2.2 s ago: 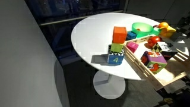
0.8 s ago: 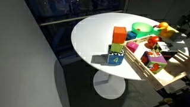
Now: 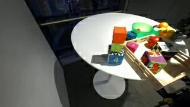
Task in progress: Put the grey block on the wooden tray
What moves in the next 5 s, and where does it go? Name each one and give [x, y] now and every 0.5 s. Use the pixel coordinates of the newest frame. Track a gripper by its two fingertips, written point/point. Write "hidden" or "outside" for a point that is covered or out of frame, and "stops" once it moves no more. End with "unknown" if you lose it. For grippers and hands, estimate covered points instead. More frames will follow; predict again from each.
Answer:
grey block: [178, 37] [179, 37] [180, 37] [181, 36] [185, 32] [186, 24] [185, 21] [179, 24] [165, 34] [146, 48] [143, 52]
robot gripper: [176, 31]/[185, 36] [174, 33]/[183, 38] [174, 35]/[182, 39] [177, 34]/[184, 39] [181, 30]/[188, 34] [182, 24]/[188, 29] [179, 21]/[186, 26] [174, 24]/[181, 28] [170, 29]/[178, 33] [169, 32]/[178, 36] [179, 31]/[185, 34]

